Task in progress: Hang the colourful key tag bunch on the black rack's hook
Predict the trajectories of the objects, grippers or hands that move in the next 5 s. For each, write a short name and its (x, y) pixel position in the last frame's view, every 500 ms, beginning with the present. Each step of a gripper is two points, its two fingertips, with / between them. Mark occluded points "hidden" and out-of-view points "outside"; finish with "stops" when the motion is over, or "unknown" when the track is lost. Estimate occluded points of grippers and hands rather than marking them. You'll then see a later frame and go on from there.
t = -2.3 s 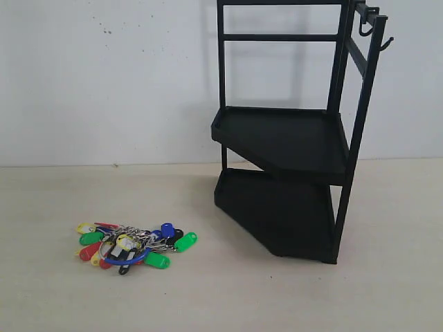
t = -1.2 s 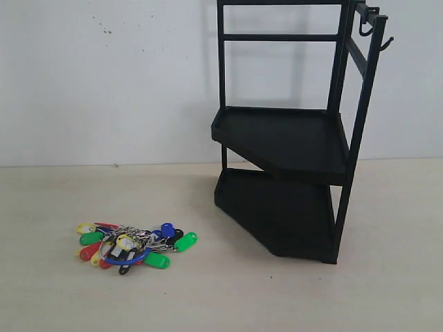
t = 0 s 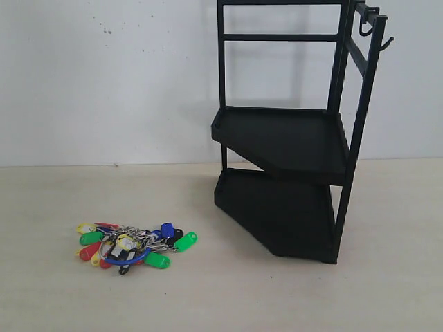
colourful key tag bunch: (134, 248) (134, 248) (134, 248) (134, 248) (134, 248) (134, 248) (134, 248) (134, 248) (134, 248) (134, 248) (123, 237)
robot's right gripper: outside outside (190, 282)/(190, 281) (113, 304)/(129, 257) (86, 308)/(100, 266) (126, 282)/(133, 244) (110, 285)/(121, 250) (105, 287)/(117, 252) (113, 279)/(122, 255) (118, 267)/(120, 264) (99, 203)/(101, 200)

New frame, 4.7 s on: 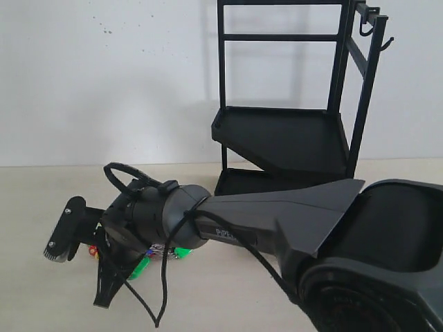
colourful key tag bunch: (135, 248) (122, 221) (122, 198) (136, 212) (265, 205) hidden hidden (437, 94) (440, 101) (422, 150) (396, 121)
robot's right gripper: (117, 261)/(118, 258) (91, 169)/(94, 167) (88, 150)/(91, 148) (107, 152)/(110, 150) (237, 153)/(240, 150) (417, 75)/(422, 73) outside outside outside outside (414, 38)/(418, 38)

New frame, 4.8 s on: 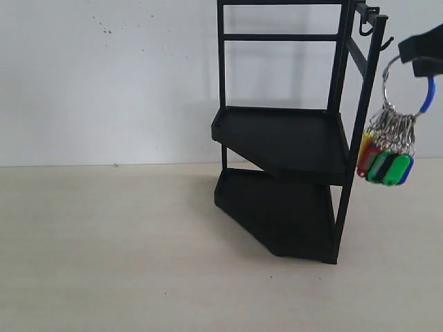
colourful key tag bunch: (395, 126) (398, 114) (395, 114) (395, 89) (393, 106) (383, 115) (367, 118) (364, 116) stops
robot's right gripper: (411, 69)/(415, 68) (414, 39)/(417, 38) (411, 54)/(415, 53) (414, 26)/(418, 25) (406, 45)/(409, 44) (393, 56)/(397, 56) (374, 43)/(409, 43) outside outside outside outside

